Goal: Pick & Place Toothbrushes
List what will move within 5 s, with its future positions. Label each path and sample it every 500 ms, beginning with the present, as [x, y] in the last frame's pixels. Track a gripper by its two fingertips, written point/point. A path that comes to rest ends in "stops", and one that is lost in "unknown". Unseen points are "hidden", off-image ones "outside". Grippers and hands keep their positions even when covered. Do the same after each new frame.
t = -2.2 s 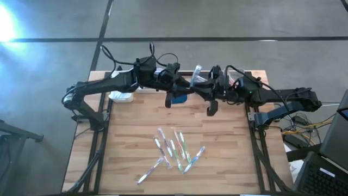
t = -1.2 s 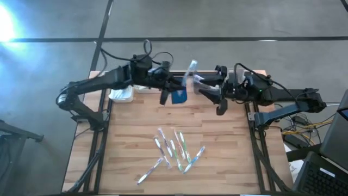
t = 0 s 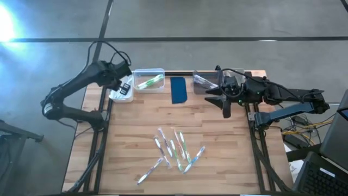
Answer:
light blue wrapped toothbrush: [122, 73] [125, 79] [125, 82] [125, 85] stops
robot's left gripper: [113, 83]/[115, 84] [114, 86]/[116, 87] [117, 87]/[118, 88] [117, 91]/[119, 92] [120, 92]/[122, 93] [120, 91]/[122, 93] [117, 89]/[121, 93] [120, 88]/[125, 92] [135, 80]/[140, 82] [152, 78]/[154, 83] [167, 101]/[166, 108]

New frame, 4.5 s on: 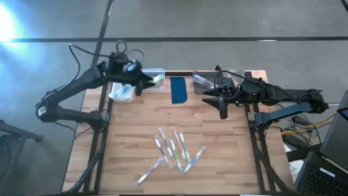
orange wrapped toothbrush: [179, 144] [179, 144] [179, 144] [179, 144] [179, 144] [180, 144] [184, 143] [182, 145] [192, 129] [203, 113] [207, 93]
green wrapped toothbrush: [185, 147] [185, 147] [185, 147] [185, 147] [185, 147] [185, 147] [192, 140] stops
robot's left gripper: [152, 78]/[154, 83] [167, 101]/[166, 108] [175, 122]/[171, 128] [176, 126]/[171, 131] [177, 127]/[173, 131] [176, 129]/[172, 132] [175, 130]/[174, 130] [172, 131]/[171, 132] [187, 129]/[186, 129] [195, 117]/[195, 117] [201, 98]/[201, 98]

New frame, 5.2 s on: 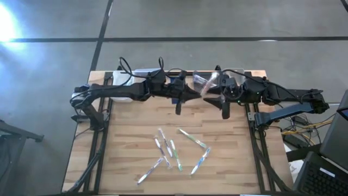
orange wrapped toothbrush: [209, 84] [209, 83] [210, 81] [213, 78] [220, 75] [228, 76] [230, 80] [233, 83] stops
robot's left gripper: [201, 95]/[201, 95] [202, 93]/[201, 94] [202, 93]/[201, 94] [201, 94]/[200, 99] [184, 93]/[183, 102] [173, 80]/[175, 89] [169, 75]/[172, 84] [165, 76]/[167, 85] stops
robot's right gripper: [204, 99]/[204, 92] [201, 93]/[202, 86] [201, 91]/[201, 89] [202, 89]/[202, 88] [220, 88]/[221, 87] [239, 87]/[239, 86] [241, 84]/[242, 84] [240, 87]/[241, 87] stops

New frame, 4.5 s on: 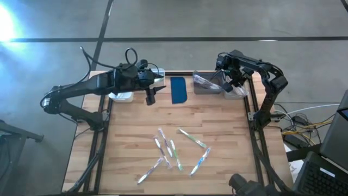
robot's left gripper: [164, 76]/[166, 85] [164, 76]/[166, 85] [164, 76]/[166, 85] [163, 76]/[166, 85] [162, 78]/[164, 87] [150, 96]/[151, 104] [142, 124]/[144, 131] [147, 150]/[151, 156] [155, 162]/[160, 167] [157, 161]/[161, 167] [158, 161]/[158, 161]
robot's right gripper: [240, 88]/[241, 87] [239, 88]/[240, 87] [238, 89]/[242, 86] [238, 85]/[242, 82] [225, 72]/[227, 71] [211, 69]/[211, 69] [206, 69]/[206, 69] stops

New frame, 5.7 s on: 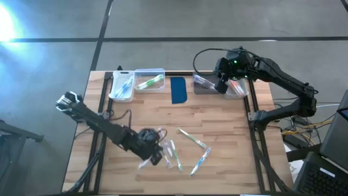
purple wrapped toothbrush: [153, 155] [169, 119] [176, 88] [182, 75] [188, 73] [194, 71] [196, 71] [196, 70] [198, 68] [198, 68] [204, 68]
robot's left gripper: [163, 150]/[163, 150] [176, 114]/[176, 114] [182, 75]/[182, 75] [185, 68]/[185, 68] [197, 63]/[197, 63] [198, 63]/[198, 63] [198, 63]/[198, 63] [197, 63]/[197, 63] [198, 63]/[198, 64] [199, 63]/[198, 72] [197, 60]/[196, 69]
robot's right gripper: [212, 73]/[212, 73] [218, 79]/[218, 79] [208, 86]/[208, 85] [200, 83]/[200, 82] [197, 81]/[198, 76] [198, 79]/[200, 72] [195, 79]/[197, 74] [195, 76]/[195, 75] [195, 76]/[196, 74] [196, 75]/[196, 73] [199, 76]/[199, 74]

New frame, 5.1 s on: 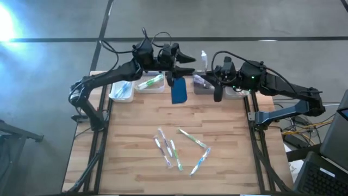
purple wrapped toothbrush: [205, 68] [221, 61] [225, 57] [218, 57] [212, 61] [208, 70] [207, 75] [207, 79] [207, 81] stops
robot's left gripper: [195, 59]/[194, 69] [186, 60]/[186, 68] [178, 71]/[179, 77] [173, 76]/[176, 81] [170, 85]/[173, 89] [171, 83]/[175, 87] stops
robot's right gripper: [201, 75]/[202, 74] [215, 69]/[216, 67] [222, 64]/[224, 63] [218, 62]/[219, 61] [213, 66]/[214, 65] [212, 74]/[213, 73] [211, 78]/[212, 77] [212, 82]/[212, 81] [212, 85]/[212, 84] stops

